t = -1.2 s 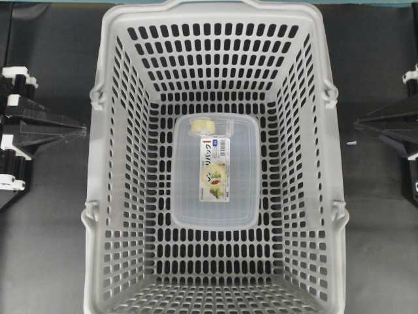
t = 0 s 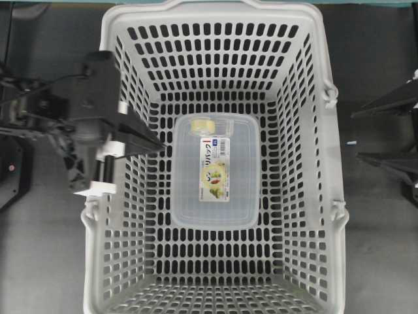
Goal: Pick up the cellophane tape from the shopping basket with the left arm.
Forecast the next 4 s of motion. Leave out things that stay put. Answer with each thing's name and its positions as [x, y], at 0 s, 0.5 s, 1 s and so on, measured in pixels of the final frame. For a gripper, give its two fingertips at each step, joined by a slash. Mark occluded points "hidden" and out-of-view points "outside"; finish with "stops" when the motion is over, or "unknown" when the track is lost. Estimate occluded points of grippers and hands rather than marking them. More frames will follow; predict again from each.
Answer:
yellowish cellophane tape roll: [213, 176] [213, 176] [213, 176] [215, 172] [218, 167] [221, 162] [219, 158] [222, 160] [224, 166]
left gripper: [163, 145]/[163, 150] [209, 141]/[207, 176] [217, 149]/[214, 189] [218, 150]/[216, 184] [220, 149]/[218, 176] [221, 148]/[220, 168] [219, 145]/[217, 163] [222, 147]/[220, 165] [223, 152]/[221, 171]

